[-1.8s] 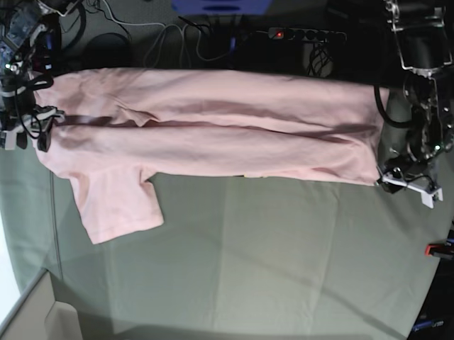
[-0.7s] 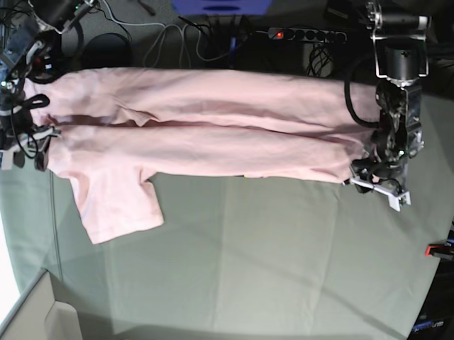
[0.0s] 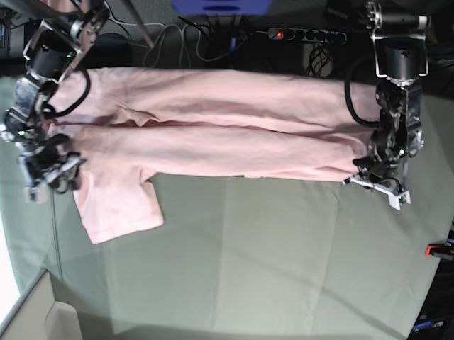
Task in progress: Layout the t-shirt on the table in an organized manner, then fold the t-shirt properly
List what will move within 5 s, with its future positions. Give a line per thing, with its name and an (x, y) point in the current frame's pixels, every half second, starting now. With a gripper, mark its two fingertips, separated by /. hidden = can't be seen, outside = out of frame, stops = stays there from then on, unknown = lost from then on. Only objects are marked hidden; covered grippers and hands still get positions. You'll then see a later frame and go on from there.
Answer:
pink t-shirt: (199, 132) (199, 132) (199, 134) (200, 136) (203, 143) (204, 141) (204, 140) (204, 128) (203, 123) stops
robot's left gripper: (366, 183)/(365, 184) (366, 183)/(365, 184) (370, 183)/(369, 184) (373, 206)/(372, 206) (384, 232)/(383, 232) (390, 242)/(389, 242) (385, 205)/(384, 206) (398, 188)/(397, 188) (394, 157)/(393, 158) (385, 139)/(384, 139) (385, 141)/(382, 143)
robot's right gripper: (78, 184)/(60, 182) (87, 182)/(69, 181) (80, 169)/(65, 168) (68, 174)/(67, 174) (48, 215)/(47, 214) (42, 226)/(41, 226) (44, 177)/(42, 177) (43, 152)/(42, 152) (51, 110)/(50, 110) (59, 93)/(58, 93) (65, 81)/(64, 81)

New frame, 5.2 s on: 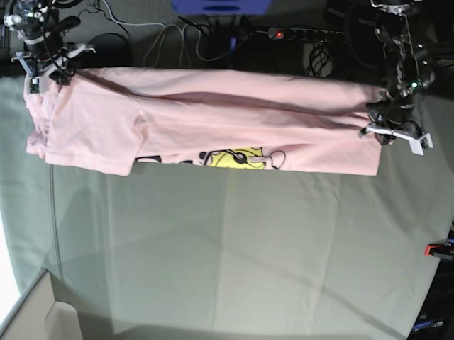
robot's left gripper: (385, 139)/(381, 142) (386, 137)/(380, 141) (385, 126)/(367, 136) (398, 120)/(382, 133) (399, 124)/(382, 138) (399, 132)/(382, 146) (398, 139)/(381, 154) (399, 131)/(377, 152) (383, 137)/(358, 155) (379, 132)/(361, 145) (375, 153)/(373, 154)
robot's right gripper: (66, 79)/(65, 79) (66, 78)/(65, 78) (70, 72)/(49, 73) (44, 123)/(23, 119) (64, 126)/(44, 123) (56, 115)/(55, 115) (55, 109)/(55, 108) (52, 109)/(37, 107) (57, 125)/(40, 123) (63, 123)/(46, 120) (93, 115)/(76, 114)

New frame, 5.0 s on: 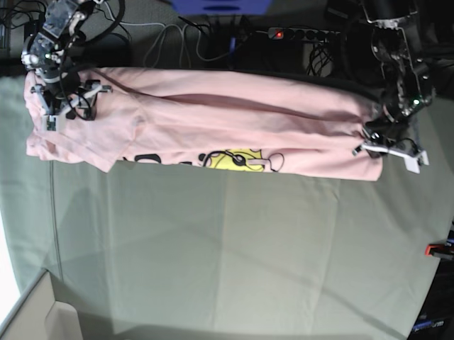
pink t-shirt: (201, 122) (197, 124) (172, 122) (163, 121) (157, 122) stops
robot's left gripper: (375, 153)/(373, 154) (367, 167)/(364, 169) (237, 159)/(234, 158) (187, 144)/(183, 143) (156, 144)/(153, 142) (164, 149)/(146, 136) (183, 161)/(161, 148) (160, 132)/(143, 118) (150, 114)/(135, 98) (177, 157)/(157, 143) (168, 113)/(163, 108)
robot's right gripper: (93, 115)/(76, 114) (87, 120)/(71, 119) (84, 121)/(68, 120) stops

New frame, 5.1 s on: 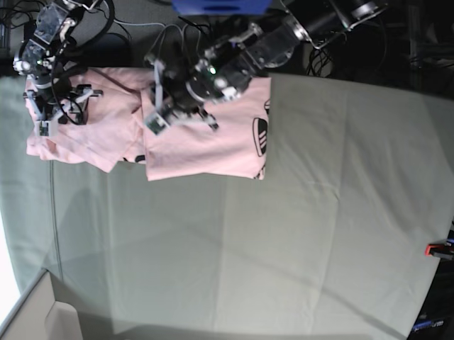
pink t-shirt: (155, 122) (155, 122) (155, 122) (156, 122) (156, 122) (157, 122) (161, 122) (179, 123) (202, 126) (207, 128) (210, 129)
robot's left gripper: (164, 105)/(159, 100) (162, 95)/(157, 89) (226, 168)/(219, 164) (336, 194)/(321, 196) (380, 192)/(360, 200) (390, 189)/(372, 198) (411, 184)/(394, 194) (428, 187)/(411, 197) outside/(444, 176) outside/(450, 169) outside/(448, 163)
robot's right gripper: (83, 120)/(67, 119) (82, 123)/(65, 122) (46, 143)/(30, 140) (50, 125)/(29, 118) (60, 120)/(38, 116) (56, 120)/(53, 119) (59, 132)/(55, 132) (154, 127)/(150, 129) (218, 143)/(215, 145) (242, 154)/(239, 156) (259, 152)/(256, 155)

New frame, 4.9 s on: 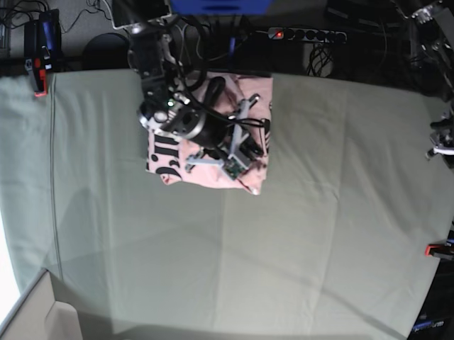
robot's right gripper: (257, 151)/(254, 154) (260, 155)/(257, 158) (251, 178)/(235, 191) (206, 141)/(205, 141) (253, 96)/(252, 97) (247, 107)/(246, 108) (229, 144)/(229, 144) (168, 135)/(168, 135) (153, 148)/(152, 149) (225, 149)/(224, 150) (257, 156)/(257, 156)

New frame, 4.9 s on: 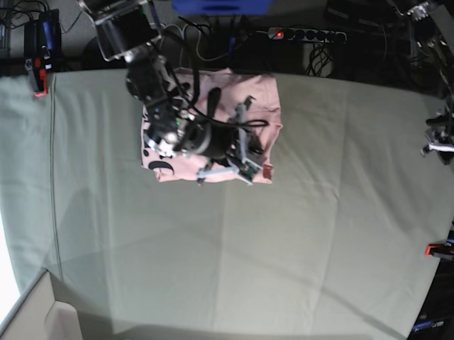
pink t-shirt: (209, 126) (209, 126) (209, 126) (209, 126) (208, 126) (207, 126) (205, 125) (193, 135) (179, 147) (164, 158) (164, 166)
robot's left gripper: outside/(444, 159) (452, 147)/(437, 159) (373, 160)/(349, 171) (281, 143)/(249, 150) (283, 126)/(253, 132) (264, 119)/(240, 122) (253, 118)/(248, 119) (242, 170)/(237, 168) (177, 194)/(175, 189) (172, 201)/(171, 195) (175, 210)/(173, 187)
robot's right gripper: (257, 153)/(256, 154) (250, 177)/(249, 177) (183, 169)/(179, 173) (122, 176)/(111, 181) (110, 168)/(99, 173) (111, 163)/(101, 168) (92, 164)/(81, 168) (24, 162)/(14, 163) outside outside outside

